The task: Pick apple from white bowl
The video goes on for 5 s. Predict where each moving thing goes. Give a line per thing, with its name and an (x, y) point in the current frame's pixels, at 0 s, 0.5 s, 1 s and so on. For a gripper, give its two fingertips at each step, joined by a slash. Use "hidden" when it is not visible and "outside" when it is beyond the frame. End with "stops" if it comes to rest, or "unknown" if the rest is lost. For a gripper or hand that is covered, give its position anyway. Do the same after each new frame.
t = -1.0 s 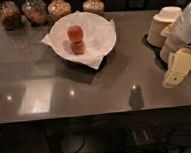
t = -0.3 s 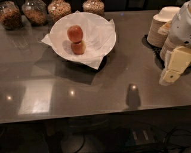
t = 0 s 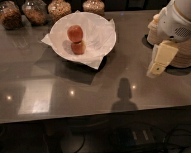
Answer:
robot gripper with yellow fingers: (151, 76)/(149, 27) (131, 63)/(135, 19) (113, 51)/(123, 13) (96, 45)/(109, 13) (90, 45)/(103, 14) (85, 45)/(98, 15) (76, 45)/(89, 18) (69, 46)/(82, 20) (66, 47)/(78, 23) (66, 45)/(76, 25) (67, 42)/(76, 26)

